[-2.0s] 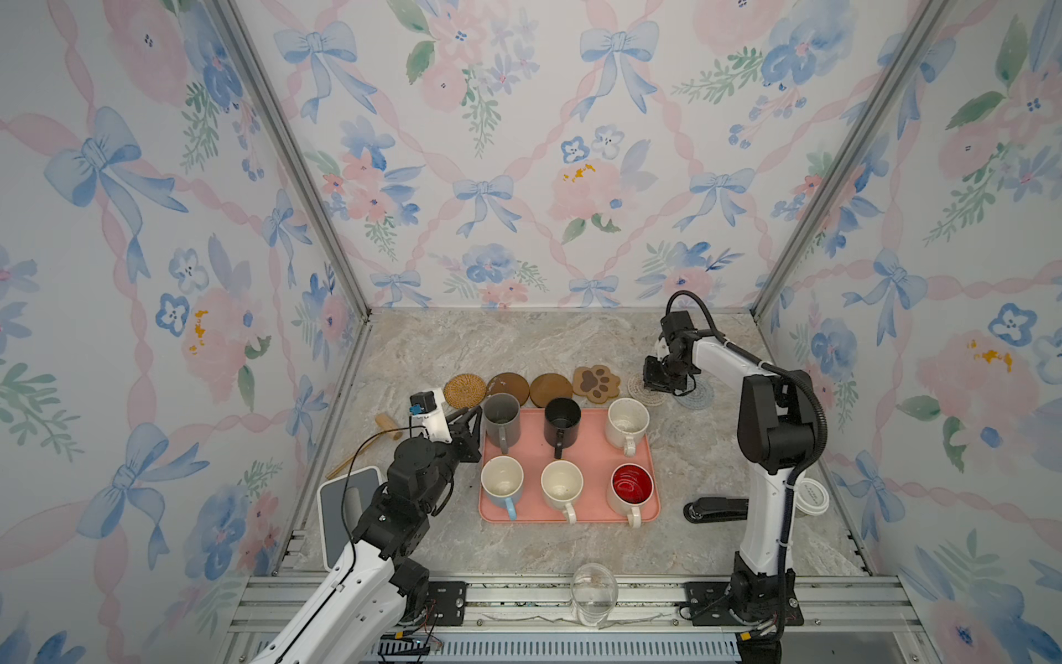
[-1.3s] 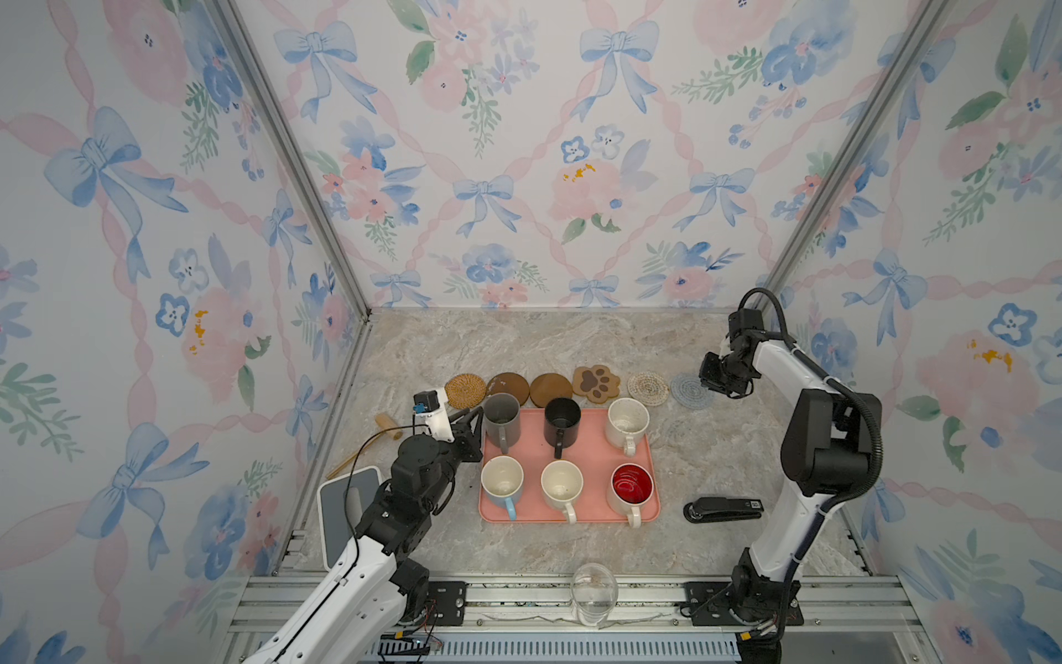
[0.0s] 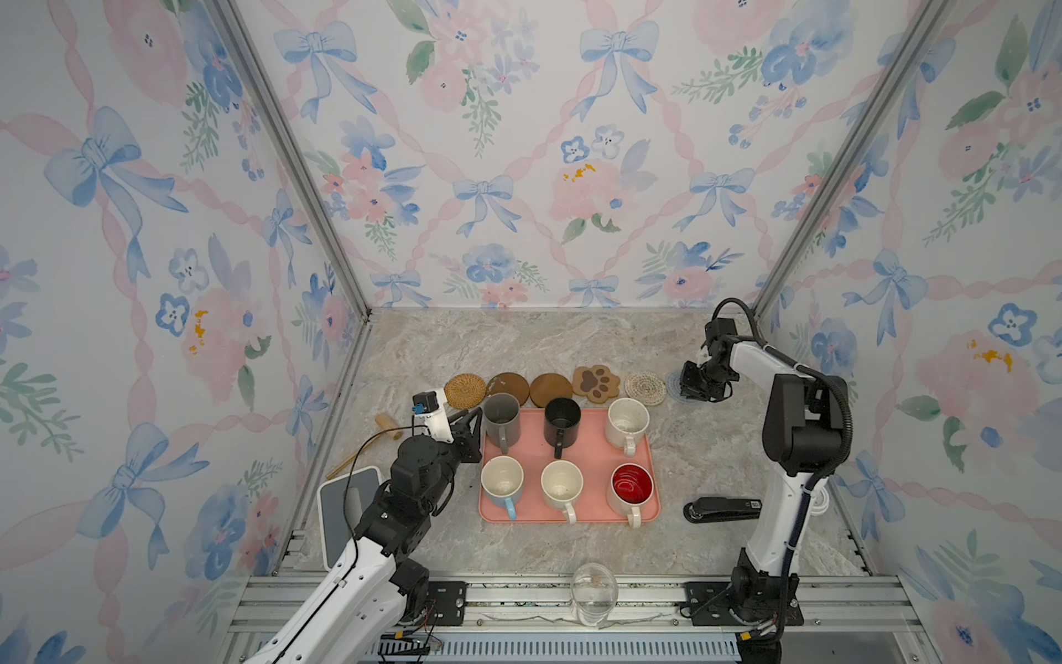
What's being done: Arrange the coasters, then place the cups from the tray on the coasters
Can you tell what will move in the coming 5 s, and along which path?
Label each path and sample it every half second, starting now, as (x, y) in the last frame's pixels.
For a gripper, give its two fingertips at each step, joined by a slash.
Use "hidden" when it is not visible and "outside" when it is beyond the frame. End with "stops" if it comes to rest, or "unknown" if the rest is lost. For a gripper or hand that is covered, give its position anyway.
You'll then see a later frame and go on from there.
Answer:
robot's right gripper: (680, 393)/(686, 396) (676, 394)/(682, 396) (674, 392)/(682, 395) (681, 368)/(693, 374) (649, 381)/(670, 383) (639, 423)/(671, 420) (628, 433)/(661, 431) (616, 438)/(648, 437) (619, 447)/(651, 448) (618, 447)/(642, 449) (620, 443)/(641, 445)

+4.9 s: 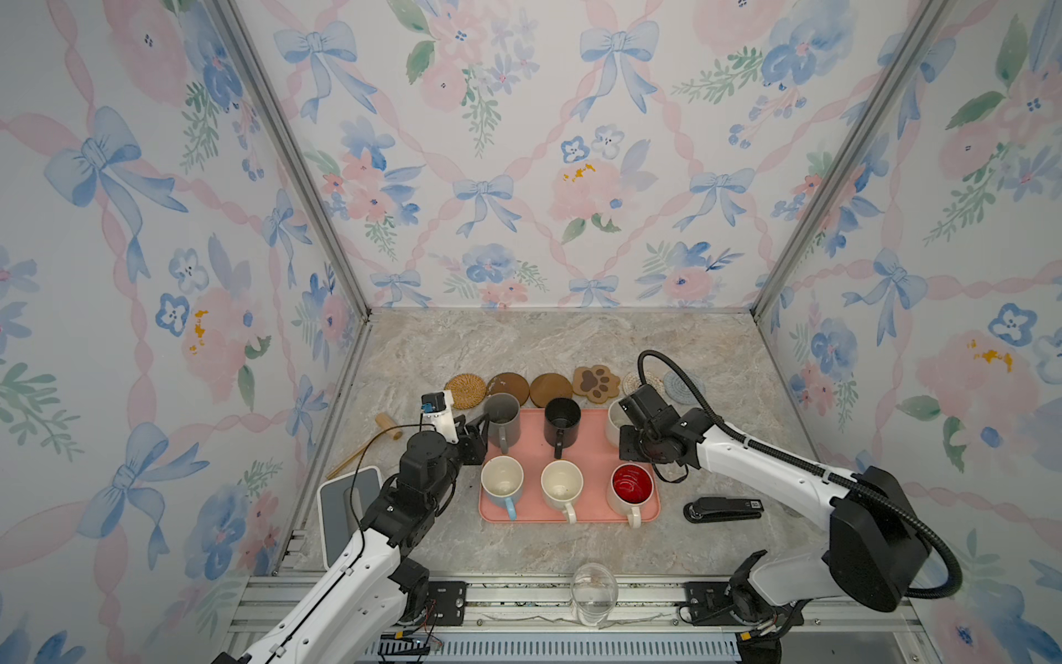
white speckled mug: (627, 423) (627, 423) (627, 423) (627, 423) (628, 423) (628, 421) (629, 420) (629, 417) (631, 413) (639, 405) (659, 393)
robot's right gripper: (620, 445)/(641, 447) (619, 445)/(639, 447) (621, 446)/(637, 448) (623, 444)/(632, 445) (624, 443)/(631, 444) (628, 442)/(635, 442) (630, 439)/(636, 440) (628, 437)/(635, 437) (630, 435)/(637, 435) (636, 428)/(643, 428) (658, 412)/(664, 412)

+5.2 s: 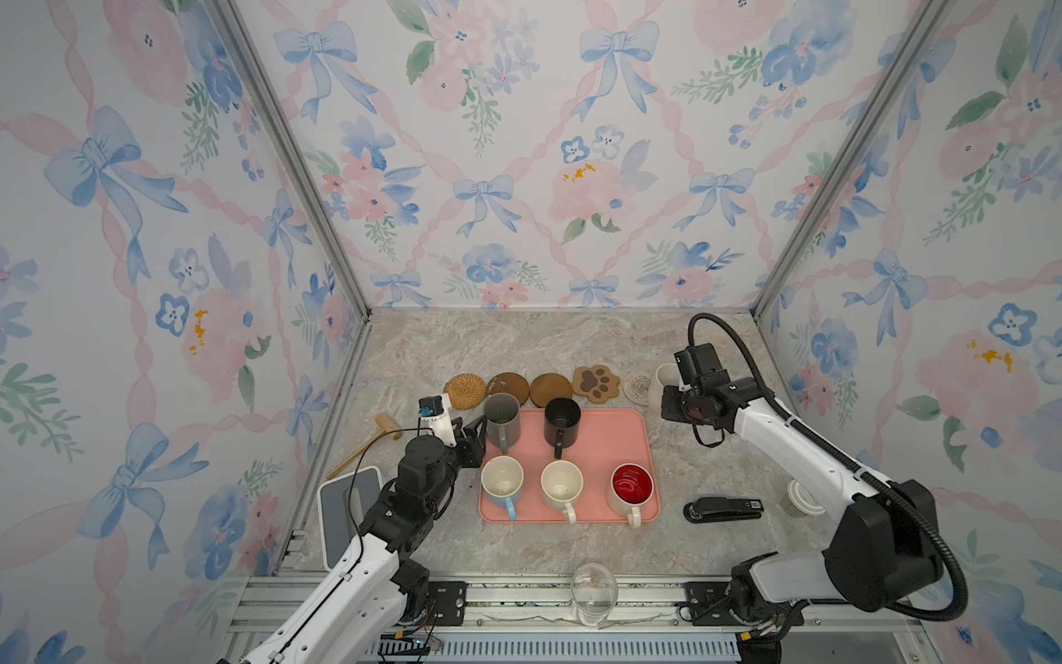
white speckled mug: (670, 387) (685, 378) (689, 374) stops
robot's right gripper: (670, 405)/(677, 406) (685, 395)/(691, 396) (689, 386)/(696, 387) (689, 383)/(695, 384) (694, 382)/(700, 383) (693, 386)/(699, 387) (692, 386)/(699, 388) (691, 388)/(697, 389) (685, 392)/(697, 394) (682, 385)/(709, 390) (663, 381)/(695, 386)

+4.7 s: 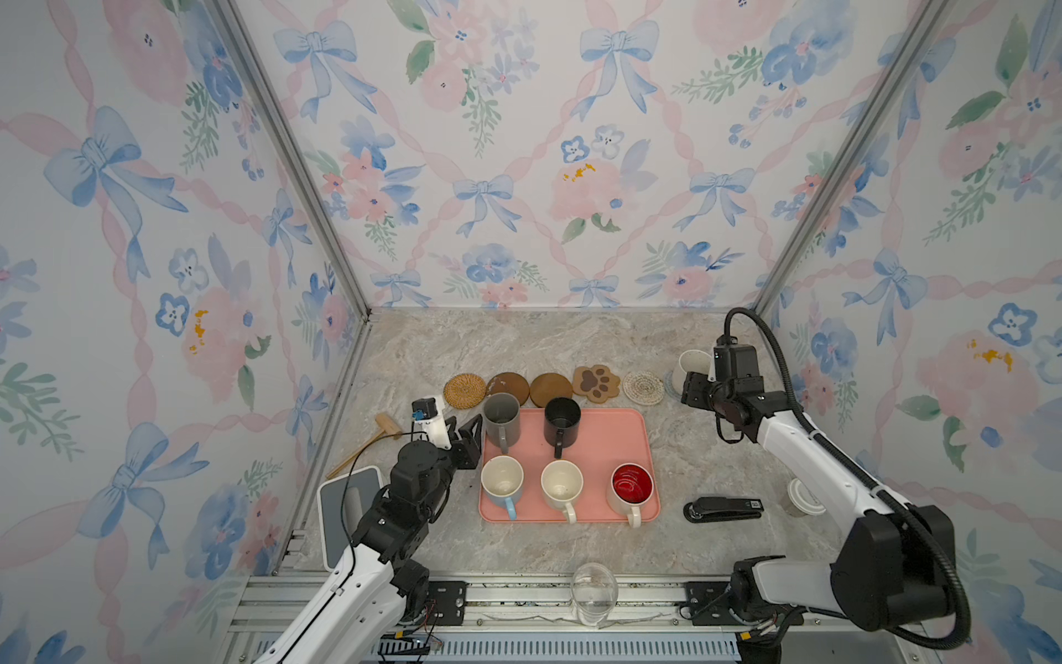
robot's left gripper: (457, 419)/(479, 418) (471, 417)/(492, 418) (482, 434)/(502, 435) (490, 437)/(509, 436) (488, 432)/(509, 430) (494, 431)/(514, 430) (494, 435)/(513, 434) (495, 433)/(512, 432) (496, 436)/(509, 435) stops
robot's right gripper: (684, 385)/(713, 390) (645, 381)/(677, 386) (630, 383)/(665, 387) (635, 384)/(673, 389) stops

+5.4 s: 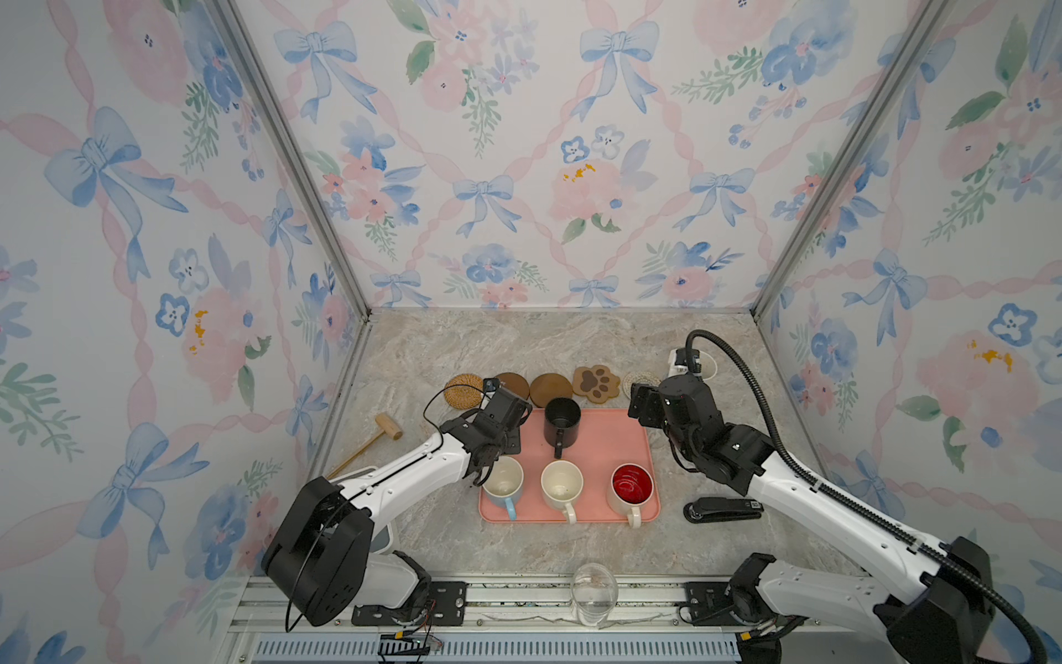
grey mug: (501, 420) (503, 410) (493, 395) (477, 384) (468, 377) stops
robot's left gripper: (498, 433)/(501, 432) (497, 420)/(499, 420) (484, 407)/(486, 407) (466, 398)/(469, 398) (463, 395)/(466, 395) (464, 389)/(466, 389) (460, 390)/(463, 390) (462, 390)/(464, 389) (463, 389)/(466, 388) (462, 389)/(467, 388) (458, 381)/(471, 378)

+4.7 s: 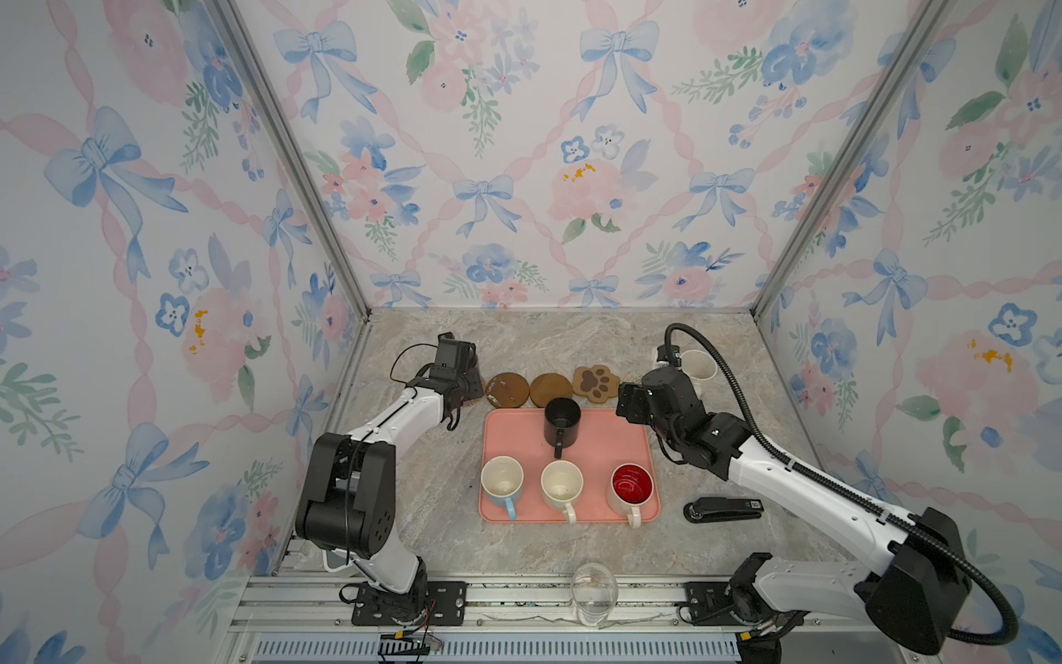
robot's left gripper: (460, 385)/(471, 382) (455, 373)/(470, 370) (469, 369)/(486, 366) (483, 406)/(505, 405) (480, 408)/(504, 407) (485, 409)/(509, 410) stops
robot's right gripper: (620, 387)/(658, 391) (620, 387)/(658, 391) (615, 391)/(653, 392) (628, 456)/(667, 445) (639, 495)/(676, 487) (628, 516)/(658, 510) (618, 520)/(642, 515) (621, 520)/(643, 518) stops

